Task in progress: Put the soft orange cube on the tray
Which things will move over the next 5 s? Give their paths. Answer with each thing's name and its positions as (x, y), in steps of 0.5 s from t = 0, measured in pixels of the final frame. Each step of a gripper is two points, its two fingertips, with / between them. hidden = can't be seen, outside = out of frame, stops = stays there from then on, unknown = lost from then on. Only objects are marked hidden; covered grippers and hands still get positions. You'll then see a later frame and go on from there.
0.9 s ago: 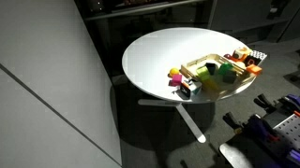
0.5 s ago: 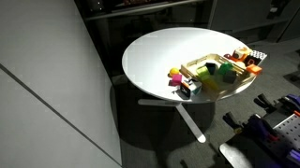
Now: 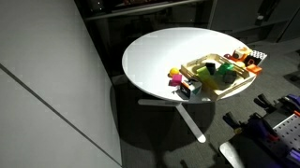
black robot gripper: (257, 25)/(265, 21) (245, 32)/(253, 29) (239, 41)/(247, 35) (240, 45)/(249, 38) (241, 48)/(250, 41) (241, 50)/(251, 44) (241, 50)/(251, 44) (239, 52)/(249, 46) (237, 55)/(245, 49) (236, 56)/(241, 53) (238, 51)/(241, 49)

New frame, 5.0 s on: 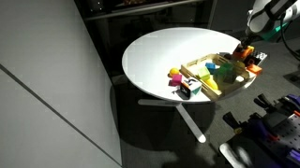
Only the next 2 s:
soft orange cube: (243, 52) (244, 40) (233, 40) (225, 44) (216, 54)
black robot gripper: (238, 51)/(241, 49) (239, 40)/(242, 39) (229, 40)/(232, 38) (225, 42)/(228, 40) (224, 44)/(228, 41)

